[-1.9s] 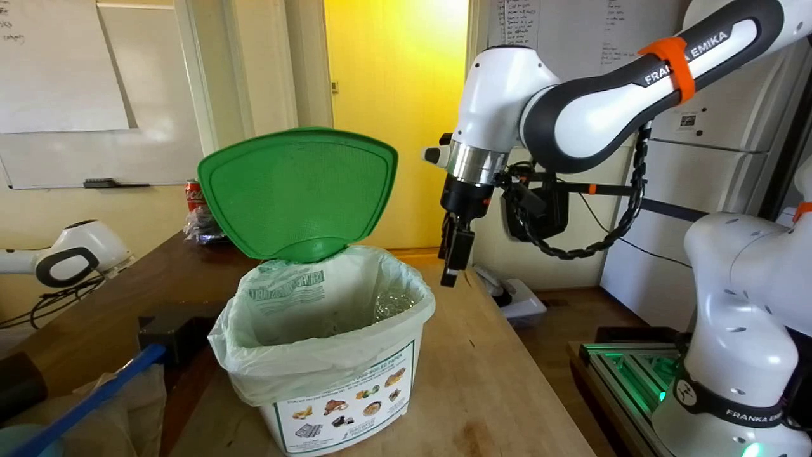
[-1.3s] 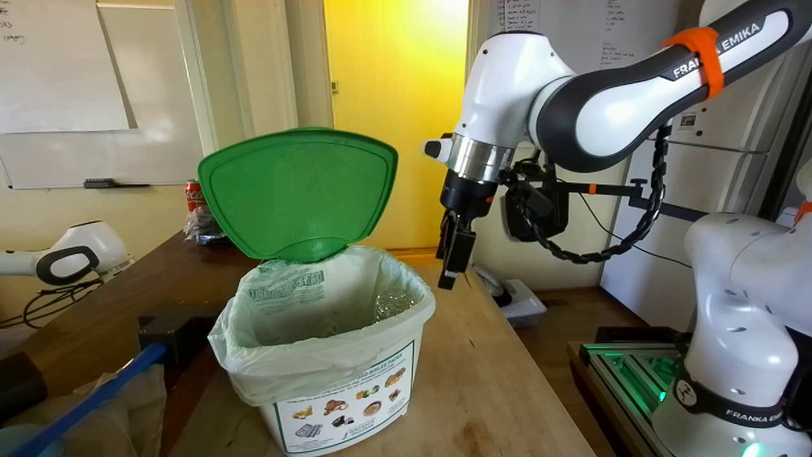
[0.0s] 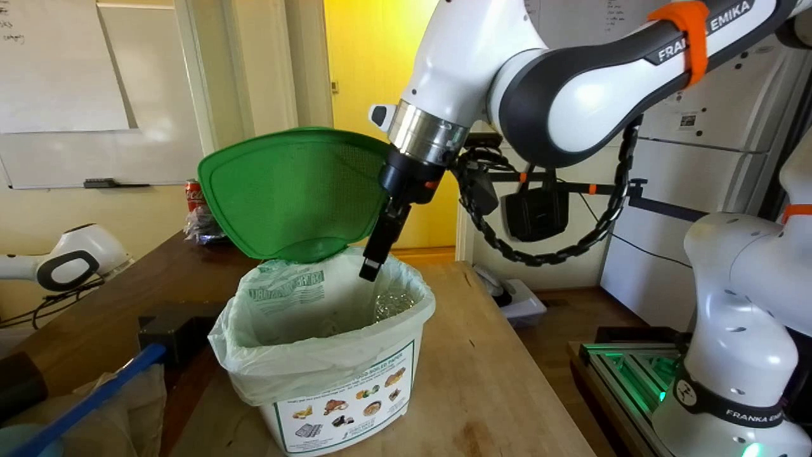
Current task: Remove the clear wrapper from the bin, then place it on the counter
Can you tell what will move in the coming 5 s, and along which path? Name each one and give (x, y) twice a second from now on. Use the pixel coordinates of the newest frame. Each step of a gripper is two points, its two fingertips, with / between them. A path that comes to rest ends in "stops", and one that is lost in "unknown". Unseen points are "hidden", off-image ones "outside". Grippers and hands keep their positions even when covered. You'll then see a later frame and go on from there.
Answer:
gripper: (381, 246)/(368, 276) (364, 272)/(349, 306) (360, 292)/(345, 329) (361, 300)/(346, 337) (360, 306)/(344, 344) (357, 314)/(340, 353) (345, 321)/(326, 360) (347, 326)/(329, 365) (346, 330)/(328, 368) (342, 345)/(331, 369) (336, 358)/(336, 359)

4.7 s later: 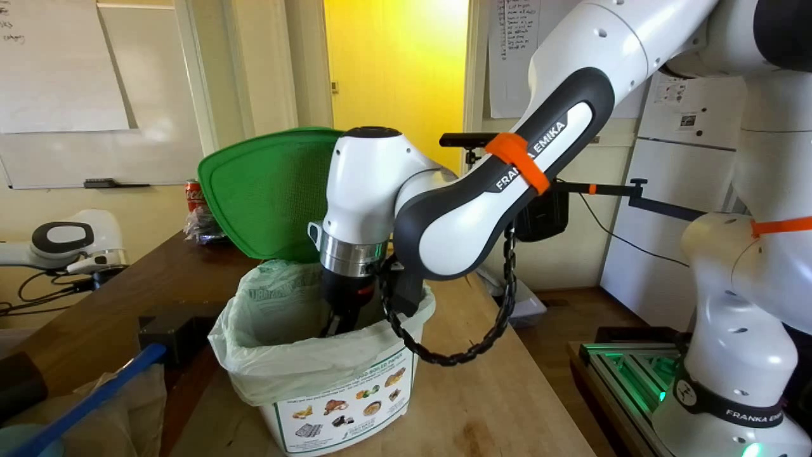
clear plastic wrapper: hidden hidden hidden hidden (345, 319) (361, 290) (381, 287) (417, 331) (460, 386) (487, 406) (497, 404)
gripper: (340, 350)/(333, 367) (335, 358)/(335, 358) (329, 344)/(329, 345) (324, 324)/(324, 325) (331, 308)/(331, 308) (343, 278)/(343, 278) (360, 264)/(360, 265) (407, 335)/(407, 336) (448, 370)/(462, 381) (436, 355)/(488, 393) (431, 347)/(495, 391)

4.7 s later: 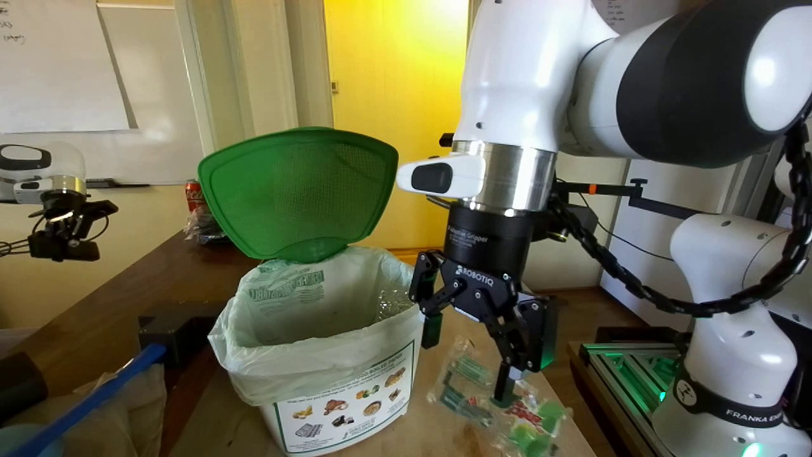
clear plastic wrapper: (497, 405) (496, 404) (477, 406) (474, 409) (486, 406) (470, 407) (472, 405) (530, 409) (536, 409) (542, 409) hidden
gripper: (431, 346)/(498, 392) (431, 351)/(491, 396) (421, 346)/(469, 396) (420, 349)/(466, 400) (427, 353)/(479, 399) (415, 351)/(463, 398) (423, 362)/(475, 409) (472, 376)/(537, 407) (480, 381)/(543, 402) (477, 377)/(533, 398) (455, 394)/(478, 410)

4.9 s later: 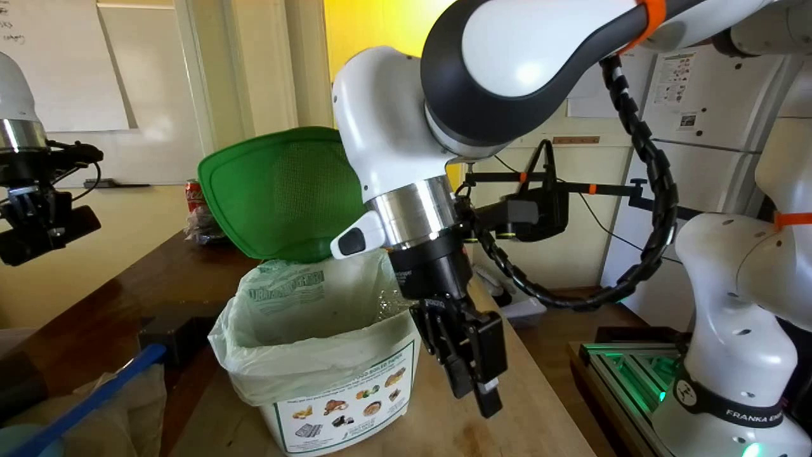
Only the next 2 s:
gripper: (463, 391)/(491, 408) (412, 393)/(436, 421) (408, 367)/(445, 417) (419, 339)/(455, 389) (427, 311)/(462, 360)

